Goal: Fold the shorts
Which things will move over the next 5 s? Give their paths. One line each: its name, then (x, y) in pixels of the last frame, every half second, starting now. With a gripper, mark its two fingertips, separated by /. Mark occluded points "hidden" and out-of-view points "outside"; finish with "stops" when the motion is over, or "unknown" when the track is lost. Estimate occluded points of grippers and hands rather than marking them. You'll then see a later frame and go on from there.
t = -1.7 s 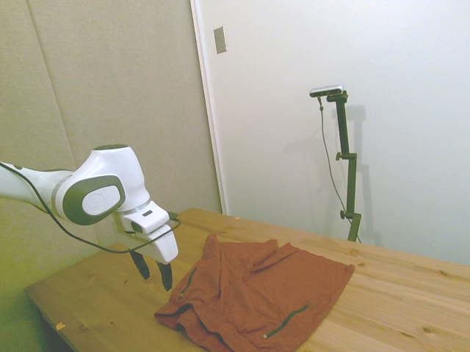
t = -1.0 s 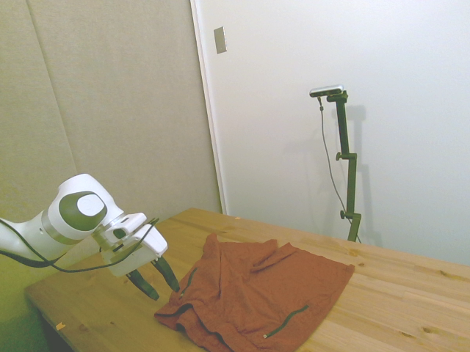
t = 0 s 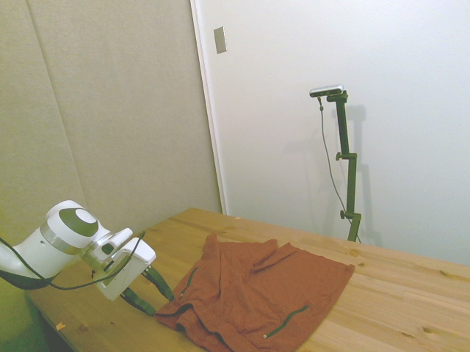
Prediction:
gripper: (171, 297)/(155, 311) (177, 298)/(160, 313) (176, 304)/(165, 314) (171, 311)/(167, 314) (168, 313)/(168, 313) (173, 277)/(173, 277) (191, 264)/(191, 264) (218, 302)/(218, 302) (249, 327)/(249, 327) (240, 328)/(240, 328) (247, 343)/(246, 342)

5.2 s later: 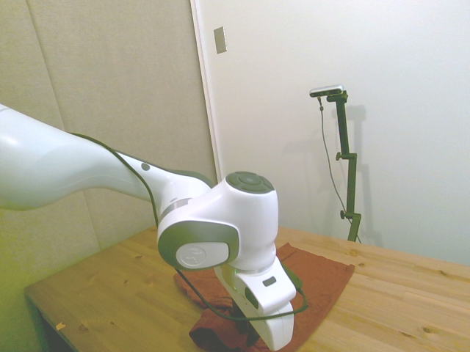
rust-orange shorts: (263, 298) (263, 298) (263, 298) (263, 298) (263, 298) (264, 298) (265, 298) (266, 298) (269, 297) (272, 299) (277, 301)
gripper: (250, 342)/(244, 334) (216, 285)/(201, 281) (187, 266)/(167, 275) (182, 278)/(163, 288) (200, 278)/(182, 287) (206, 274)/(188, 283) (205, 278)/(195, 282) (205, 280)/(203, 281) (224, 262)/(224, 262) (267, 248)/(267, 248) (312, 246)/(312, 246)

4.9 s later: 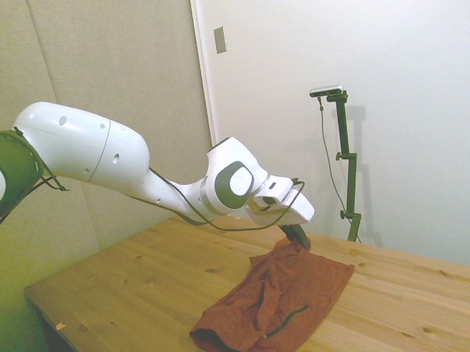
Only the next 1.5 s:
rust-orange shorts: (275, 301) (287, 301) stops
gripper: (304, 245)/(304, 245) (341, 253)/(340, 253) (346, 255)/(336, 252) (260, 261)/(240, 251)

